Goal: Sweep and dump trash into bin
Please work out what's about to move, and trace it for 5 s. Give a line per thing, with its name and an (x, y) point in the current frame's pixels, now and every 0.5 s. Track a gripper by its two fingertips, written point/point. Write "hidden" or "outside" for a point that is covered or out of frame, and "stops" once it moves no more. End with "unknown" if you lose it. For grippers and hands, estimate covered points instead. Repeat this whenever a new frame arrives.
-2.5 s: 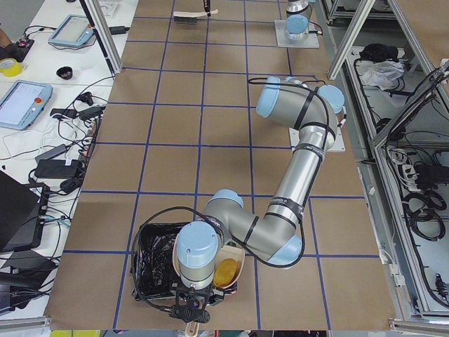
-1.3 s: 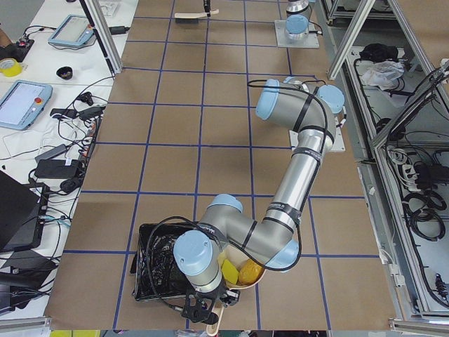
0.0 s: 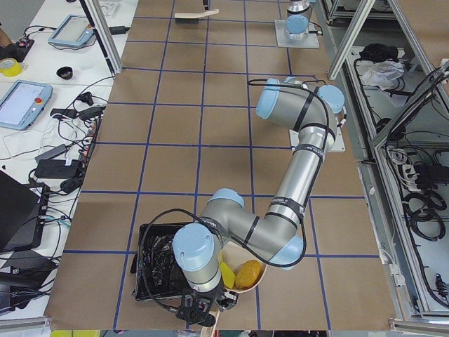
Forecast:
beige dustpan: (229, 272) (224, 271) (224, 272) (224, 274) (226, 275) (229, 278) (232, 280) (235, 284) (237, 288) (238, 290) (240, 292)
golden oval bread roll: (248, 275) (242, 275) (241, 277) (240, 279) (241, 281) (245, 282) (245, 280) (240, 274) (235, 268) hidden hidden
yellow sponge: (225, 275) (220, 276) (218, 277) (218, 279) (218, 281) (221, 282) (223, 284) (223, 289) (224, 294) stops
curved croissant: (214, 259) hidden hidden hidden (209, 262) (212, 262) (214, 264) (214, 267) (215, 271) (217, 272) (219, 274)
robot's left gripper: (223, 309)/(212, 306) (216, 310)/(206, 307) (209, 313)/(198, 309) (209, 313)/(198, 310) (213, 313)/(203, 309) (215, 313)/(205, 309) (213, 320)/(202, 315) (215, 326)/(205, 320) (212, 326)/(202, 320) stops
robot's right gripper: (206, 10)/(207, 1) (207, 5)/outside (208, 2)/outside (209, 1)/outside stops

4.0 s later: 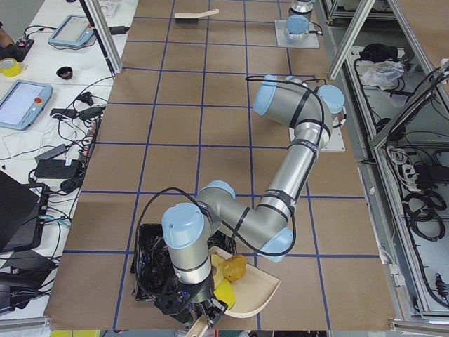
beige dustpan: (237, 289) (238, 290) (240, 292) (244, 297) (249, 302) (236, 306) (219, 309) (200, 307) (182, 304) (166, 299) (172, 275)
golden oval bread roll: (234, 267) hidden hidden hidden hidden hidden (213, 282) stops
yellow sponge: (224, 294) (224, 296) (224, 297) (228, 302) (233, 308) (219, 310) (203, 309) (194, 296) (184, 283) (175, 271) (172, 275)
curved croissant: (215, 271) (217, 273) (219, 274) (223, 279) (227, 284) (215, 286) (201, 285) (192, 272) (183, 260) (175, 249) hidden
robot's left gripper: (212, 326)/(202, 320) (210, 325)/(200, 318) (210, 327)/(201, 321) (216, 331)/(207, 323) outside/(208, 332) outside outside/(175, 335) outside/(156, 331) (139, 318)/(129, 311) (133, 311)/(122, 305) (134, 309)/(123, 303)

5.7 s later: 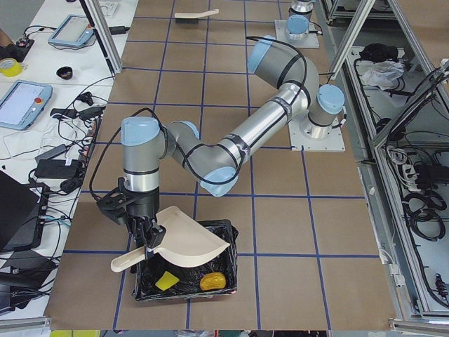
beige dustpan: (181, 241) (184, 197) (173, 167) (161, 139) (149, 111) (153, 107) (159, 108) (166, 109) (172, 109) stops
robot's left gripper: (149, 258)/(141, 253) (154, 214)/(147, 209) (148, 173)/(140, 169) (141, 142)/(133, 139) (142, 124)/(134, 124) (153, 124)/(146, 125) (156, 124)/(150, 124) (159, 123)/(153, 124) (169, 119)/(162, 120) (172, 119)/(165, 120) (174, 121)/(165, 122)

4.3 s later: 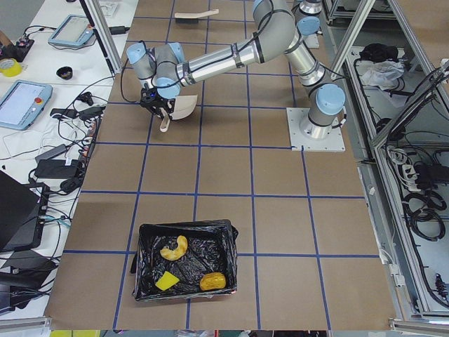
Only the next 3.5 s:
robot's left gripper: (171, 120)/(165, 121) (173, 120)/(166, 121) (175, 119)/(162, 121) (162, 109)/(141, 108) (150, 99)/(129, 92) (161, 75)/(146, 63) (178, 59)/(173, 46) (197, 56)/(198, 44)

